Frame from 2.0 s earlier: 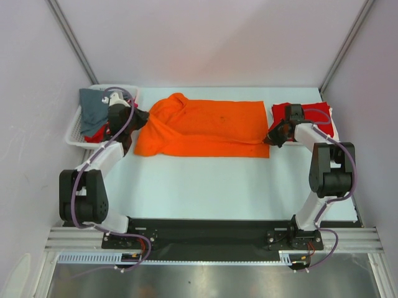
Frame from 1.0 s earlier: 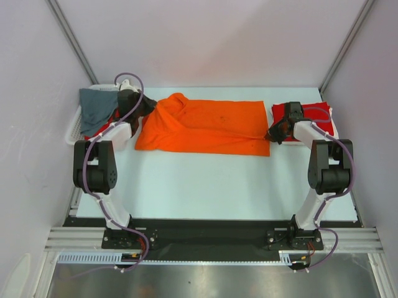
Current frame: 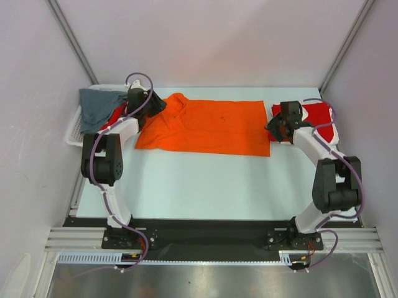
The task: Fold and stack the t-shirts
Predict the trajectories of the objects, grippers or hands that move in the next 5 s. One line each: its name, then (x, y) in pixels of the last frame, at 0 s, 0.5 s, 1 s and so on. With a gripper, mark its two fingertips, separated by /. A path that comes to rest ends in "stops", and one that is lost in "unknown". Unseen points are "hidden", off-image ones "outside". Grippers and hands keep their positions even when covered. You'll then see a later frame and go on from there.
robot's left gripper: (159, 108)/(166, 104) (147, 120)/(159, 113) (138, 139)/(147, 130) (136, 150)/(143, 140) (141, 157)/(148, 147) (146, 154)/(149, 147) (144, 147)/(144, 147) (135, 152)/(139, 142) (148, 151)/(149, 147) (144, 149)/(144, 149) (135, 129)/(135, 129)
robot's right gripper: (266, 128)/(272, 134) (265, 154)/(270, 159) (266, 152)/(268, 156) (270, 156)/(270, 156) (278, 158)/(278, 158) (278, 159)/(278, 159) (278, 159)/(278, 159) (278, 158)/(278, 158) (278, 158)/(278, 158) (276, 158)/(276, 158) (281, 139)/(281, 139)

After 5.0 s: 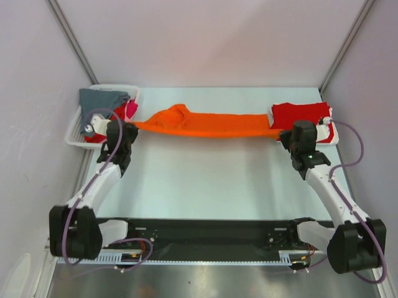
orange t-shirt: (205, 124) (205, 125) (203, 123) (204, 76) (210, 87) (210, 113) (205, 126) (202, 140) (202, 145) (203, 149) (203, 149)
robot's left gripper: (132, 124)/(132, 124) (101, 92)/(101, 92) (122, 78)/(122, 78) (129, 24)/(129, 24) (147, 84)/(147, 84) (147, 107)/(147, 107) (142, 141)/(142, 141) (135, 162)/(135, 162) (128, 176)/(133, 166) (134, 148)/(145, 139) (147, 114)/(160, 107)
robot's right gripper: (283, 132)/(283, 132) (318, 97)/(318, 97) (302, 92)/(302, 92) (300, 58)/(300, 58) (274, 98)/(274, 98) (272, 128)/(272, 128) (269, 151)/(269, 151) (276, 170)/(276, 170) (277, 173)/(282, 180) (263, 132)/(269, 135) (261, 116)/(267, 118)

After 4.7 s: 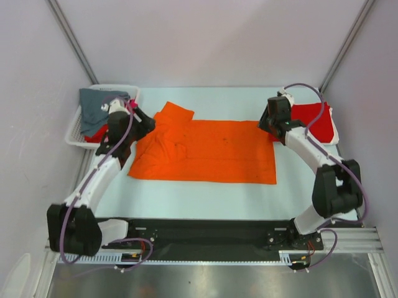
robot's left gripper: (141, 129)/(153, 121) (152, 104)/(165, 97) (162, 98)/(174, 91) (163, 100)/(174, 94) (163, 104)/(173, 98) (162, 107)/(170, 102) (169, 105)/(169, 105) (170, 104)/(170, 104) (169, 95)/(169, 95) (166, 101)/(166, 101) (160, 105)/(160, 105)
robot's right gripper: (261, 123)/(267, 125) (262, 115)/(268, 117) (262, 119)/(269, 121) (264, 121)/(268, 122) (266, 120)/(266, 120) (266, 121)/(266, 121) (266, 121)/(266, 121) (266, 120)/(266, 120) (265, 121)/(265, 121) (270, 125)/(270, 125) (270, 129)/(270, 129)

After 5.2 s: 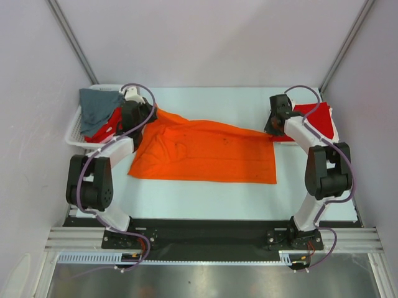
orange t-shirt: (201, 151) (201, 155) (201, 158) stops
robot's left gripper: (156, 108)/(156, 108) (150, 117)/(150, 117) (147, 128)/(147, 128) (148, 146)/(148, 146) (149, 157)/(149, 157) (148, 163)/(148, 163) (150, 165)/(150, 165) (153, 172)/(153, 172) (150, 176)/(159, 170) (146, 152)/(155, 147) (148, 141)/(155, 137)
robot's right gripper: (271, 133)/(271, 133) (274, 140)/(274, 140) (275, 149)/(275, 149) (273, 158)/(275, 159) (271, 156)/(276, 159) (231, 140)/(236, 142) (192, 141)/(197, 142) (179, 147)/(182, 149) stops

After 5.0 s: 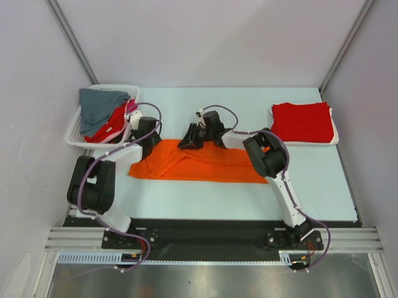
robot's left gripper: (148, 141)/(155, 137) (143, 148)/(146, 145) (142, 144)/(146, 140) (142, 145)/(146, 141) (142, 144)/(146, 141) (143, 143)/(147, 139) (148, 137)/(153, 133) (155, 147)/(160, 143) (154, 146)/(159, 143) (153, 144)/(156, 142) (156, 151)/(156, 151)
robot's right gripper: (179, 146)/(182, 148) (181, 146)/(183, 147) (179, 148)/(182, 149) (176, 155)/(178, 155) (182, 162)/(183, 163) (181, 165)/(186, 165) (167, 149)/(172, 148) (165, 165)/(169, 166) (176, 174)/(180, 174) (211, 163)/(211, 163) (245, 165)/(245, 165)

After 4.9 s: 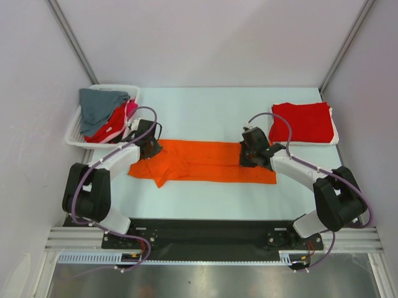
robot's left gripper: (156, 151)/(156, 151) (147, 155)/(150, 152) (136, 148)/(142, 142) (140, 143)/(146, 137) (142, 143)/(148, 138) (145, 142)/(145, 142) (147, 131)/(147, 131) (154, 122)/(154, 122) (166, 109)/(166, 109) (200, 105)/(200, 105) (222, 107)/(228, 103)
robot's right gripper: (240, 163)/(240, 163) (253, 167)/(253, 167) (250, 165)/(250, 165) (251, 166)/(251, 166) (252, 165)/(252, 165) (253, 163)/(253, 163) (258, 170)/(264, 172) (264, 181)/(271, 184) (252, 189)/(252, 189) (183, 210)/(183, 210) (192, 173)/(203, 174)

